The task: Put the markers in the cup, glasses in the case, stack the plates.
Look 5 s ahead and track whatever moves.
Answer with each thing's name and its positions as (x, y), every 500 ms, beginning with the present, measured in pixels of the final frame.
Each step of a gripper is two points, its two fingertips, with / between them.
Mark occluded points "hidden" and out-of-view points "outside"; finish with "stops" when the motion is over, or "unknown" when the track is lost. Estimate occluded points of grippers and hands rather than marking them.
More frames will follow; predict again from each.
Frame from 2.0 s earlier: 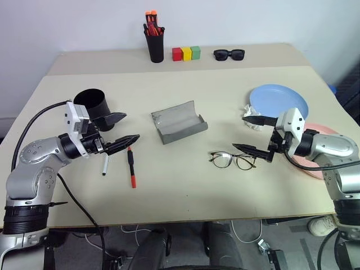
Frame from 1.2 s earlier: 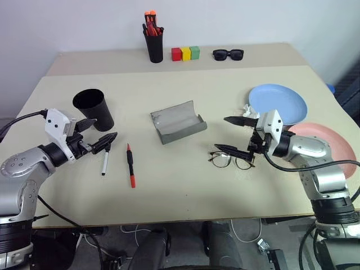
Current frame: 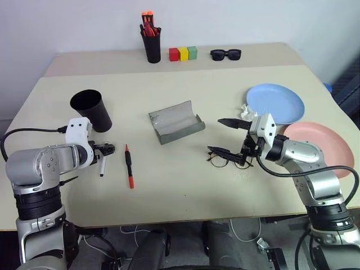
white marker with black cap: (104, 159) (116, 119) (107, 73) (71, 72) hidden (94, 110) stops
red and black marker: (130, 165) (130, 165) (130, 165) (130, 165) (130, 165) (130, 165) (130, 165) (136, 145) (84, 60) (84, 74) hidden
left gripper: (97, 146)/(114, 148) (113, 106)/(123, 108) (105, 60)/(110, 61) (64, 59)/(70, 58) (66, 64)/(94, 66) (120, 120)/(145, 122) (125, 152)/(140, 153) (134, 137)/(139, 136) (78, 45)/(85, 45) (78, 62)/(85, 62) (71, 55)/(103, 62)
right gripper: (217, 120)/(207, 147) (218, 118)/(207, 145) (218, 117)/(207, 143) (218, 116)/(207, 143) (218, 116)/(207, 143) (217, 114)/(206, 141) stops

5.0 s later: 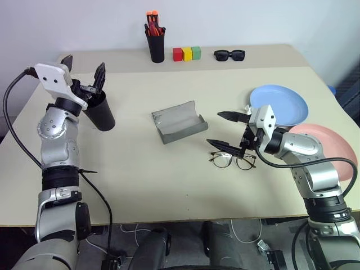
gray glasses case: (178, 122) (178, 122) (179, 123) (179, 129) (174, 137) stops
thin-framed eyeglasses: (231, 160) (231, 160) (231, 160) (231, 160) (231, 160) (231, 160) (231, 160) (229, 156) (206, 137) (167, 111) (174, 137)
left gripper: (71, 55)/(103, 62) (176, 116)/(188, 132) (187, 126)/(195, 137) (186, 137)/(188, 141) (180, 145)/(180, 156) (172, 125)/(176, 147) (161, 135)/(165, 161) (165, 132)/(171, 158) (157, 130)/(164, 155) (144, 130)/(153, 154) (143, 133)/(154, 157)
right gripper: (217, 114)/(206, 140) (228, 115)/(217, 140) (233, 117)/(220, 142) (232, 115)/(218, 140) (231, 116)/(218, 141) (233, 134)/(229, 163) (231, 146)/(231, 164) (229, 149)/(229, 152) (207, 131)/(208, 134) (170, 107)/(170, 111) (176, 133)/(177, 137)

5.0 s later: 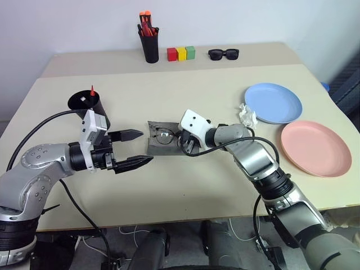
gray glasses case: (174, 137) (174, 137) (174, 137) (174, 139) (173, 145) (174, 148) stops
thin-framed eyeglasses: (174, 137) (175, 142) (175, 142) (175, 143) (174, 145) hidden hidden hidden hidden hidden hidden
pink plate: (318, 150) (318, 150) (318, 150) (318, 150) (318, 150) (318, 150) (318, 150) (318, 150) (334, 148) (297, 93) (273, 101)
left gripper: (143, 133)/(154, 157) (145, 124)/(156, 148) (151, 93)/(155, 96) (163, 111)/(165, 113) (163, 127)/(166, 130) (169, 128)/(172, 131) (166, 92)/(180, 107) (163, 105)/(170, 124) (165, 108)/(172, 127) (163, 107)/(172, 125) (159, 109)/(169, 126)
right gripper: (176, 133)/(177, 137) (181, 127)/(168, 141) (203, 88)/(185, 106) (207, 89)/(188, 106) (208, 89)/(190, 106) (216, 88)/(196, 103) (248, 84)/(226, 98) (298, 146)/(278, 161) (308, 142)/(307, 148) (276, 99)/(275, 105) (271, 90)/(251, 103)

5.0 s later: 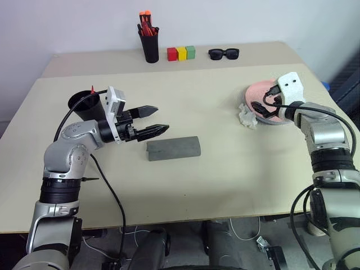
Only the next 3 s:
crumpled white tissue: (250, 116) (247, 116) (247, 116) (249, 116) (256, 110) (264, 103) (268, 100)
left gripper: (159, 109)/(169, 126) (160, 104)/(171, 121) (158, 105)/(169, 122) (158, 104)/(169, 122) (152, 108)/(164, 126) (145, 112)/(158, 129) (134, 119)/(147, 136)
right gripper: (271, 90)/(251, 103) (257, 108)/(237, 119) (251, 115)/(240, 124) (249, 116)/(246, 120) (248, 100)/(238, 110) (246, 84)/(230, 101) (224, 105)/(213, 129)

